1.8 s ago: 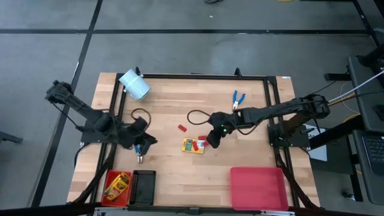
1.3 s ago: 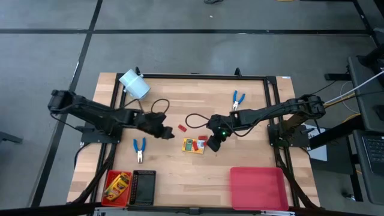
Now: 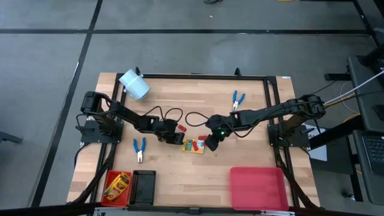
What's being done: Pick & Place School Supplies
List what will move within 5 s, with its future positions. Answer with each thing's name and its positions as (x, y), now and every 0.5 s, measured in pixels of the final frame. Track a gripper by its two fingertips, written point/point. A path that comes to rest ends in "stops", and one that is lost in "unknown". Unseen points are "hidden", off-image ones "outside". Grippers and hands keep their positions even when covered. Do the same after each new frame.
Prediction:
robot's left gripper: (181, 144)/(183, 144) (183, 142)/(185, 143) (185, 146)/(187, 147) (183, 144)/(185, 145) (186, 141)/(188, 143) (186, 142)/(187, 145) (187, 138)/(187, 141) (187, 137)/(187, 141) (186, 137)/(185, 141) (187, 139)/(187, 143) (188, 140)/(188, 144)

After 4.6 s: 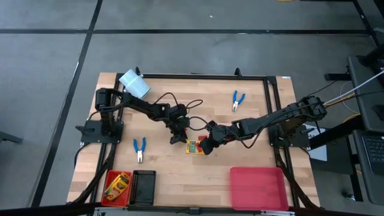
yellow crayon box: (196, 147) (197, 147) (197, 147) (198, 148) (198, 149) (198, 150) (195, 154) (182, 152) (167, 149) (158, 149) (157, 151)
small red eraser: (199, 147) (199, 147) (199, 147) (200, 148) (200, 149) (200, 150) (197, 153) (193, 152) (189, 150) stops
robot's left gripper: (187, 139)/(187, 143) (190, 138)/(190, 142) (191, 138)/(191, 142) (190, 143)/(189, 146) (187, 145)/(187, 148) (187, 147)/(187, 149) (185, 151)/(185, 151) (177, 148)/(177, 148) (171, 139)/(171, 139) (156, 139)/(156, 139) (151, 141)/(151, 146)
robot's right gripper: (199, 146)/(201, 144) (199, 145)/(201, 143) (199, 146)/(201, 144) (199, 147)/(201, 145) (199, 147)/(201, 145) (199, 146)/(201, 145) (199, 146)/(201, 144) (198, 145)/(200, 143) (197, 141)/(199, 139) (196, 136)/(198, 134) (193, 137)/(195, 135)

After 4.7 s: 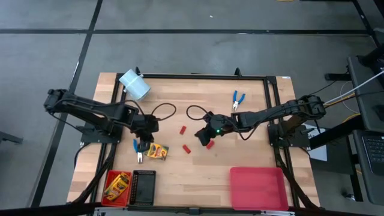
robot's left gripper: (154, 140)/(154, 142) (150, 143)/(150, 149) (147, 144)/(148, 148) (149, 143)/(150, 147) (147, 140)/(149, 144) (150, 142)/(152, 144) (155, 140)/(157, 142) (157, 141)/(159, 143) (154, 143)/(156, 145) (156, 144)/(158, 146) (157, 145)/(159, 146)

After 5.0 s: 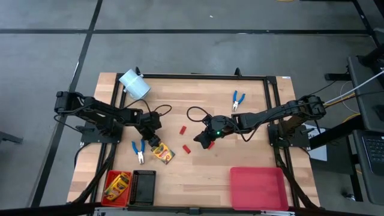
yellow crayon box: (163, 152) (163, 152) (171, 152) (155, 158) (139, 169) (123, 179) (111, 187) (116, 186) (118, 187) stops
robot's left gripper: (157, 145)/(159, 147) (158, 145)/(158, 145) (166, 144)/(166, 144) (154, 154)/(154, 154) (130, 164)/(130, 164) (113, 175)/(113, 175) (116, 181)/(116, 181) (123, 178)/(123, 178) (124, 182)/(124, 182) (121, 187)/(121, 187) (122, 186)/(124, 187)

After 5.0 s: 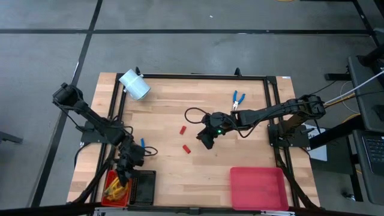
yellow crayon box: (118, 190) (118, 191) (119, 188) (119, 187) (119, 187) (119, 187) (118, 188) (122, 187) (127, 185) stops
small red basket: (116, 188) (116, 189) (118, 186) (119, 185) (119, 185) (119, 185) (118, 186) (120, 186) (124, 185) stops
robot's left gripper: (122, 186)/(124, 187) (118, 179)/(121, 183) (123, 173)/(126, 177) (130, 173)/(131, 177) (137, 163)/(138, 165) (121, 165)/(121, 165) (115, 173)/(115, 173) (123, 174)/(123, 174) (125, 169)/(125, 169) (115, 179)/(115, 179) (113, 190)/(113, 190)

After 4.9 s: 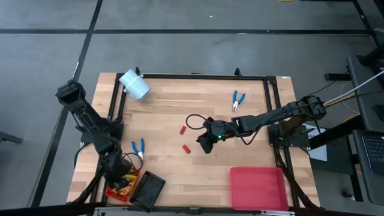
robot's left gripper: (112, 189)/(112, 189) (120, 192)/(120, 192) (129, 152)/(129, 152) (125, 162)/(125, 162) (115, 173)/(115, 173) (123, 166)/(123, 166) (147, 162)/(147, 162) (152, 169)/(152, 169) (146, 175)/(146, 175) stops

